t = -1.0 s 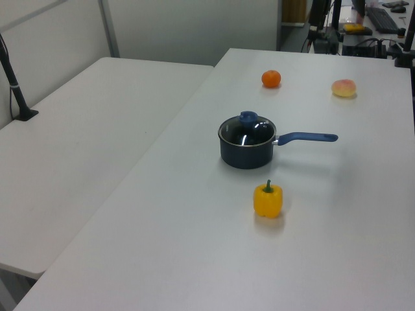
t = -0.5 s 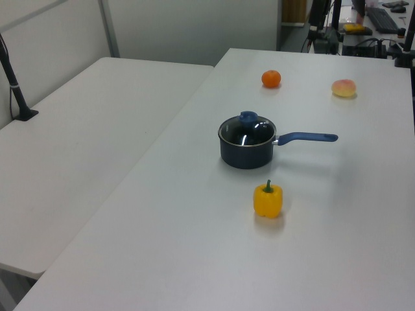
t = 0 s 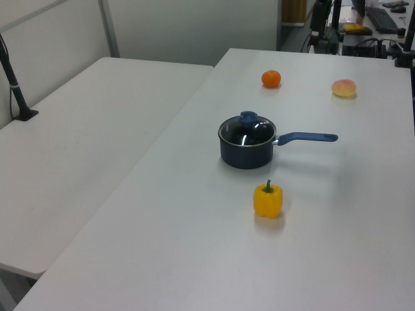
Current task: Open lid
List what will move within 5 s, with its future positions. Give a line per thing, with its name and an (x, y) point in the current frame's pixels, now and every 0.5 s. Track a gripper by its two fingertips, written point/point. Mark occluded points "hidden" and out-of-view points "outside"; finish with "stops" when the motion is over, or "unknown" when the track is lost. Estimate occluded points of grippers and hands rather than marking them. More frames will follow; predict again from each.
glass lid with blue knob: (247, 130) (247, 130) (247, 130) (247, 130) (247, 130) (247, 129) (248, 128) (248, 128) (247, 115) (262, 96) (304, 84)
gripper: (320, 35)/(314, 45) (313, 49)/(308, 60) (294, 64)/(287, 76) (272, 86)/(260, 99) (259, 102)/(246, 116) (255, 108)/(243, 122) (253, 112)/(245, 123) (253, 112)/(245, 123) (252, 98)/(244, 108) (266, 79)/(259, 90) (304, 64)/(303, 75)

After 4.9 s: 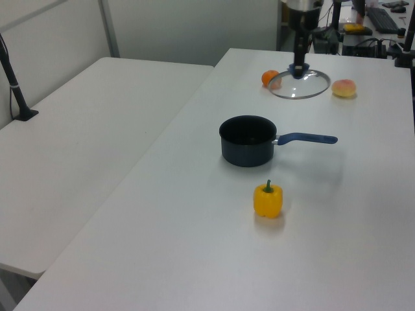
glass lid with blue knob: (300, 83) (341, 88) (352, 110) (343, 134) (336, 144) (334, 147) stops
gripper: (299, 65)/(298, 76) (338, 69)/(339, 80) (351, 93)/(352, 103) (343, 117)/(343, 128) (337, 126)/(336, 138) (336, 128)/(334, 140) (337, 120)/(334, 137) (334, 69)/(328, 83) (329, 35)/(320, 42) (320, 46)/(308, 55) (309, 44)/(304, 56)

